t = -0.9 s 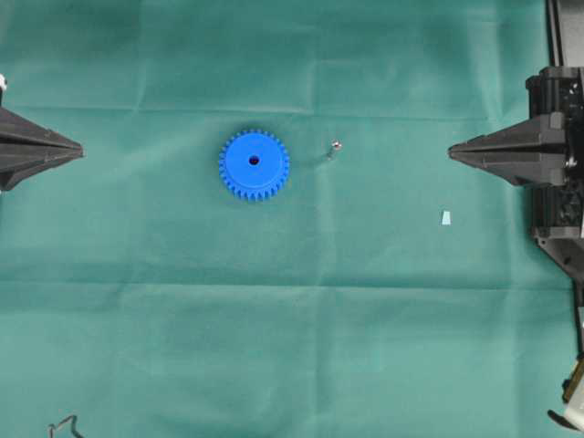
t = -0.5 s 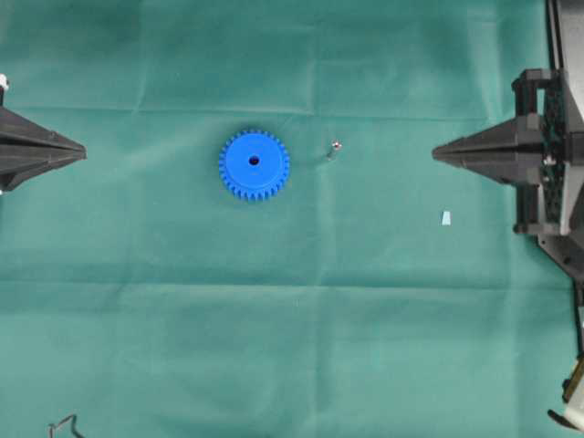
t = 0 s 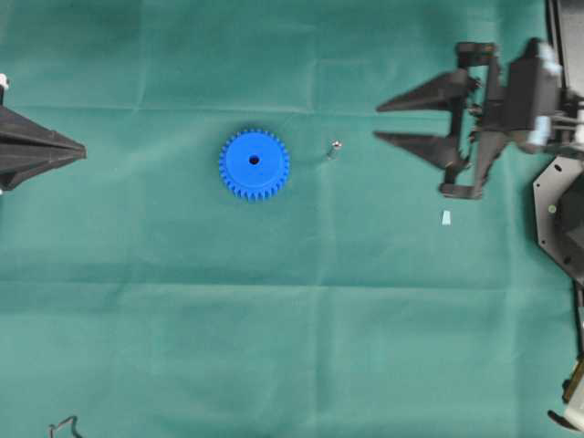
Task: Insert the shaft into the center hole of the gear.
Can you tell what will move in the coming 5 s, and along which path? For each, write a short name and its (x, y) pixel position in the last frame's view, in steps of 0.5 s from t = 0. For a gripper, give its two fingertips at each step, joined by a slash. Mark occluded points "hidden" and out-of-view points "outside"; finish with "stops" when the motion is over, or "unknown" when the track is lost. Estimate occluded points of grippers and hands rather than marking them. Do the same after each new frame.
small metal shaft: (334, 150) (334, 150) (334, 150) (334, 149) (336, 144) (339, 129) (289, 127) (258, 135) (253, 146) (253, 146) (248, 151)
robot's right gripper: (379, 136)/(384, 99) (330, 151)/(343, 99) (325, 158)/(339, 111) (329, 146)/(334, 130) (329, 144)/(332, 134) (337, 128)/(340, 116) (289, 128)/(292, 116) (246, 136)/(248, 124) (246, 148)/(248, 137) (244, 148)/(246, 136) (237, 154)/(239, 142)

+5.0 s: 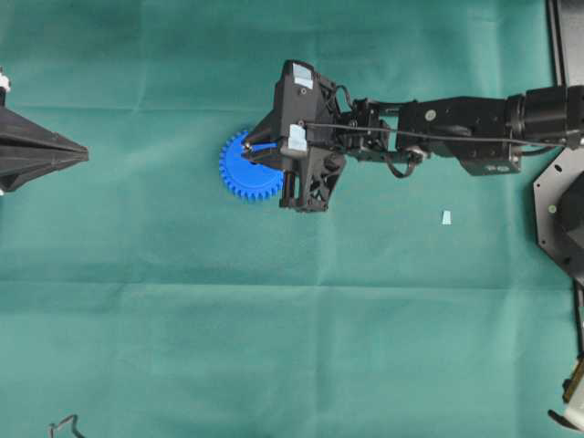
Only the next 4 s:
robot's right gripper: (237, 154)/(239, 142) (239, 162)/(242, 151) (239, 157)/(241, 146) (240, 152)/(242, 141) (240, 157)/(243, 146) (243, 161)/(246, 150) (246, 162)/(249, 151) (239, 182)/(254, 130) (239, 173)/(253, 120)

